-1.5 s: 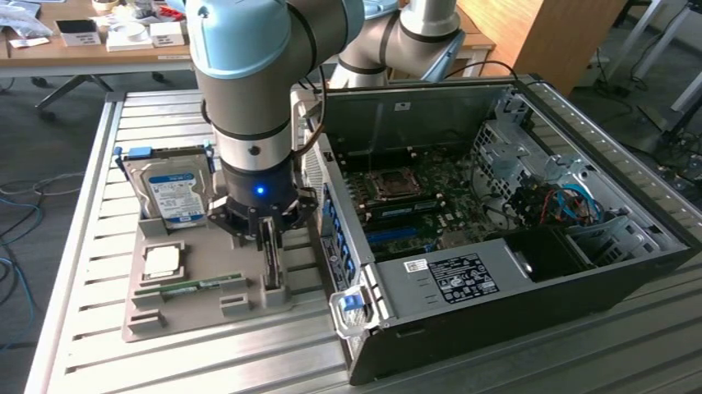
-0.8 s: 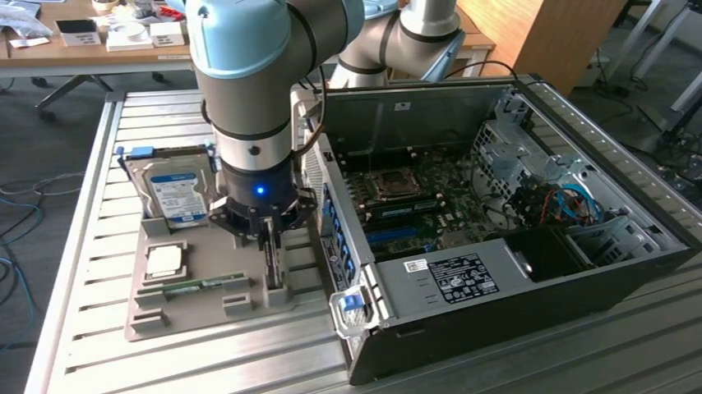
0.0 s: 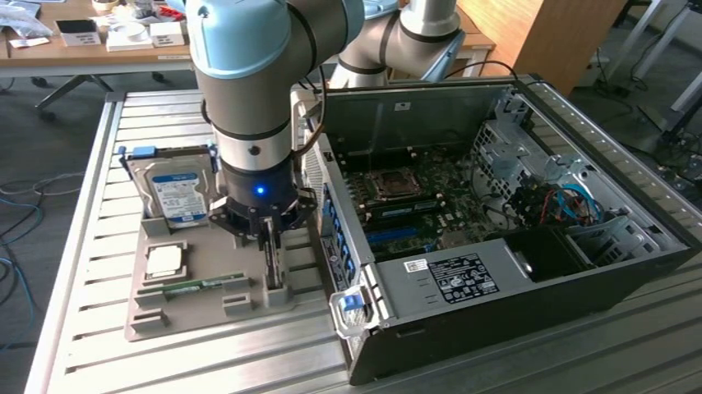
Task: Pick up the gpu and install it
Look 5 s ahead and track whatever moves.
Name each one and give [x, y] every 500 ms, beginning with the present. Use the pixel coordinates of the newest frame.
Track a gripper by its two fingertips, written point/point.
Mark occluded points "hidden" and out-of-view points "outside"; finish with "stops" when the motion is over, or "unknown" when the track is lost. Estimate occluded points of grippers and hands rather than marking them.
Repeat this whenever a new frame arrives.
graphics card: [272, 248] [272, 248] [272, 248] [272, 247] [271, 239] [271, 235] [271, 232] [270, 230] [270, 226] [269, 221] [269, 218]
gripper: [277, 241]/[265, 243] [277, 241]/[265, 243] [277, 241]/[265, 243] [277, 240]/[265, 242] [277, 237]/[265, 239] [276, 225]/[263, 227] [276, 225]/[263, 227] [275, 223]/[263, 225] [275, 218]/[262, 220] [274, 213]/[261, 215] [274, 209]/[261, 211]

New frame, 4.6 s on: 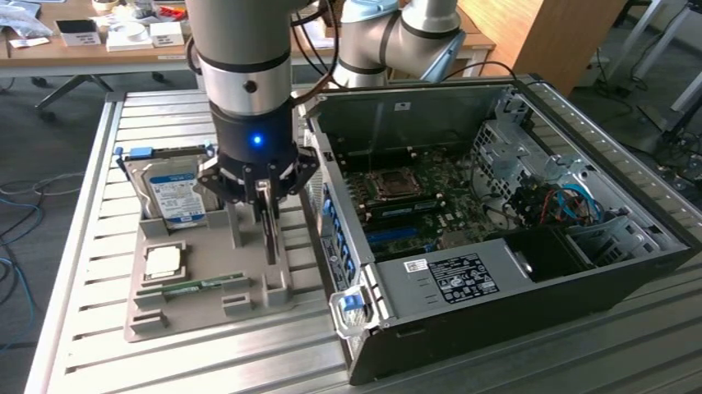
graphics card: [269, 220] [269, 217] [269, 215] [269, 214] [269, 213] [268, 209] [268, 205] [267, 201] [267, 198] stops
gripper: [274, 212]/[261, 214] [274, 209]/[261, 211] [274, 207]/[260, 209] [274, 206]/[260, 208] [274, 206]/[260, 208] [274, 206]/[260, 208] [273, 203]/[260, 205] [273, 197]/[259, 199] [272, 191]/[258, 193] stops

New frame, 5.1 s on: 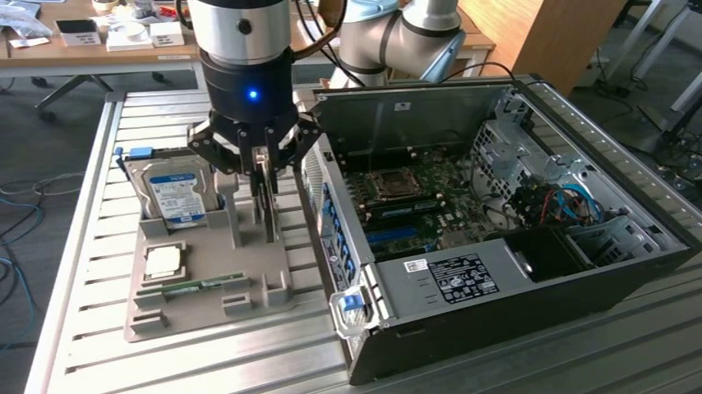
graphics card: [267, 195] [266, 187] [265, 179] [264, 169] [263, 161] [262, 155] [262, 151] stops
gripper: [272, 187]/[258, 190] [272, 182]/[257, 184] [271, 172]/[256, 174] [270, 163]/[254, 165] [269, 155]/[253, 157] [269, 150]/[253, 152] [268, 147]/[252, 148] stops

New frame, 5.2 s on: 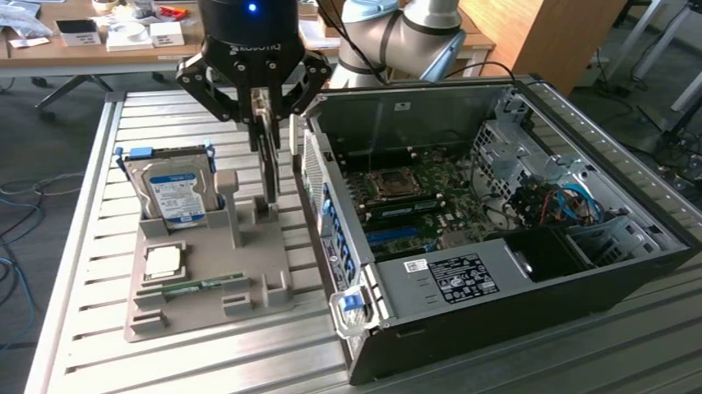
graphics card: [268, 149] [275, 147] [285, 146] [295, 146] [306, 145] [316, 144] [327, 143] [338, 143] [349, 142] [360, 141] [370, 140]
gripper: [272, 144]/[256, 146] [279, 144]/[263, 145] [288, 142]/[272, 144] [297, 141]/[282, 143] [307, 140]/[292, 141] [317, 138]/[302, 140] [326, 137]/[311, 139] [337, 136]/[322, 137] [348, 134]/[333, 136] [359, 133]/[344, 134] [369, 131]/[355, 133]

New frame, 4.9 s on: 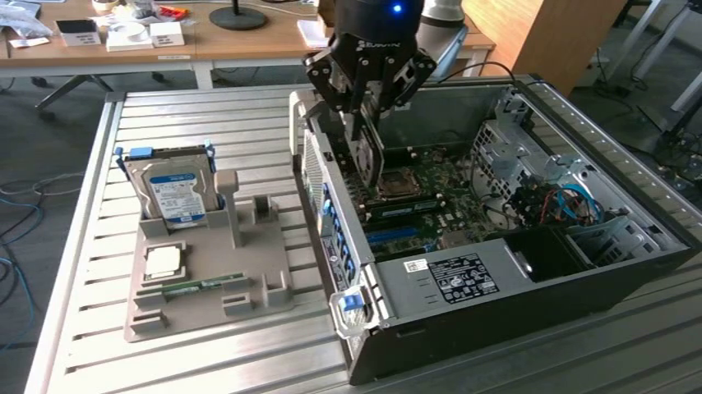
graphics card: [367, 140] [378, 139] [386, 139] [391, 139] [391, 139] [394, 138] [398, 138] [401, 138] [405, 137] [408, 137] [413, 137]
gripper: [367, 131]/[353, 133] [378, 130]/[364, 132] [387, 128]/[373, 130] [390, 128]/[376, 130] [390, 128]/[376, 130] [392, 128]/[378, 129] [399, 127]/[386, 128] [406, 126]/[393, 127] [409, 125]/[395, 127] stops

